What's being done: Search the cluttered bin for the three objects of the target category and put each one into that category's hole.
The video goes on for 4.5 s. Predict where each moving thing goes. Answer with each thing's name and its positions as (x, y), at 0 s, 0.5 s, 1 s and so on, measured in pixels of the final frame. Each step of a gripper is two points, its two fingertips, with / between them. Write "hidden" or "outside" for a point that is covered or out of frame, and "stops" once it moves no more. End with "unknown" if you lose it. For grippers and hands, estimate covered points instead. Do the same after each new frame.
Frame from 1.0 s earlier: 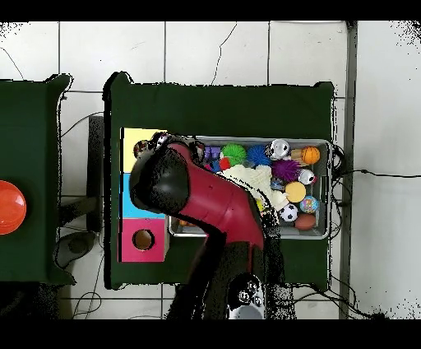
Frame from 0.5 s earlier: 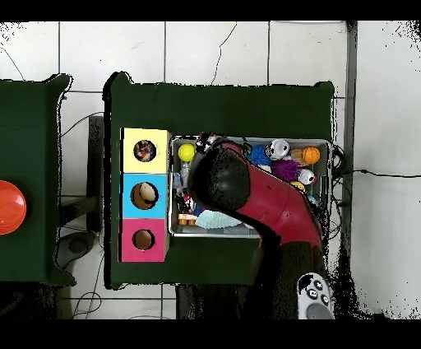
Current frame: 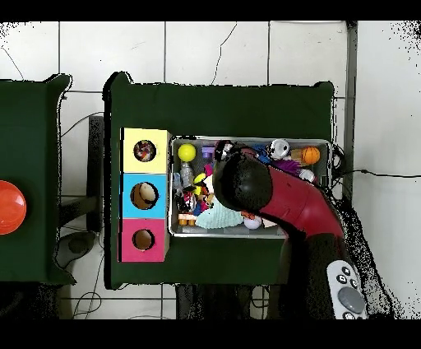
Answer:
light blue knitted cloth: (220, 208) (220, 208) (220, 208) (220, 208) (219, 208) (217, 202) (218, 194) stops
multicoloured spiky toy: (219, 166) (219, 166) (219, 166) (219, 166) (219, 166) (217, 166) (210, 158) stops
gripper: (240, 144)/(240, 144) (223, 145)/(237, 147) (226, 148)/(241, 150) (246, 156)/(259, 158) (246, 169)/(258, 171) (234, 189)/(247, 192) (231, 191)/(244, 193) (231, 186)/(245, 189) (235, 186)/(249, 190) (231, 188)/(243, 191)

